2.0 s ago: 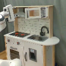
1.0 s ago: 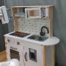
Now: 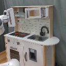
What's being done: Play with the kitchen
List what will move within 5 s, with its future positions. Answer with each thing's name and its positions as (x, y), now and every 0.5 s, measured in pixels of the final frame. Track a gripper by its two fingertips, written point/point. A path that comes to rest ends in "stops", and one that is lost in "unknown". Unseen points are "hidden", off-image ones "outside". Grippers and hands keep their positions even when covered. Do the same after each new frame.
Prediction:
gripper: (18, 13)/(19, 20) (18, 18)/(19, 25) (15, 21)/(16, 28) (10, 24)/(13, 30) (7, 26)/(10, 31) (6, 28)/(9, 31) (4, 30)/(8, 33) (4, 31)/(8, 34) (4, 33)/(8, 35) (5, 36)/(10, 37) (7, 38)/(12, 39)

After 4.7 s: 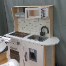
gripper: (5, 36)/(10, 37) (9, 40)/(14, 41) (15, 44)/(19, 45) (16, 43)/(20, 44) (16, 43)/(20, 44) (18, 43)/(18, 43) stops

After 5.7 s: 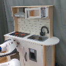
gripper: (15, 41)/(17, 46) (9, 41)/(11, 46) (9, 41)/(11, 46) (11, 42)/(13, 48) (13, 43)/(14, 49) (13, 45)/(14, 50) (14, 46)/(15, 51) (15, 47)/(16, 52) stops

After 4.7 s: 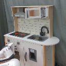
white oven door with window: (15, 56) (14, 56) (14, 56) (13, 57) (12, 57) (10, 57) stops
gripper: (16, 46)/(16, 52) (16, 48)/(16, 50) (14, 49)/(14, 49) (13, 50)/(13, 50) (11, 50)/(11, 50) (8, 50)/(8, 50) (8, 48)/(9, 53) (5, 45)/(7, 51) (3, 43)/(4, 48) (1, 40)/(3, 45) outside/(2, 43)

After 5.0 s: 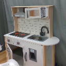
gripper: outside/(2, 43) outside/(2, 43) outside/(3, 41) (0, 34)/(4, 39) (1, 32)/(5, 36) (2, 30)/(6, 35) (3, 30)/(6, 34) (3, 30)/(6, 35) (3, 31)/(6, 35) (5, 30)/(7, 34) (6, 29)/(9, 33)

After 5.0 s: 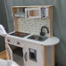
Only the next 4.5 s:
gripper: (6, 29)/(9, 33) (8, 29)/(10, 33) (9, 31)/(11, 34) (9, 33)/(11, 36) (10, 36)/(11, 39) (11, 38)/(12, 41) (12, 41)/(13, 44) (14, 46)/(15, 48) (15, 51)/(16, 52) (16, 51)/(18, 53)

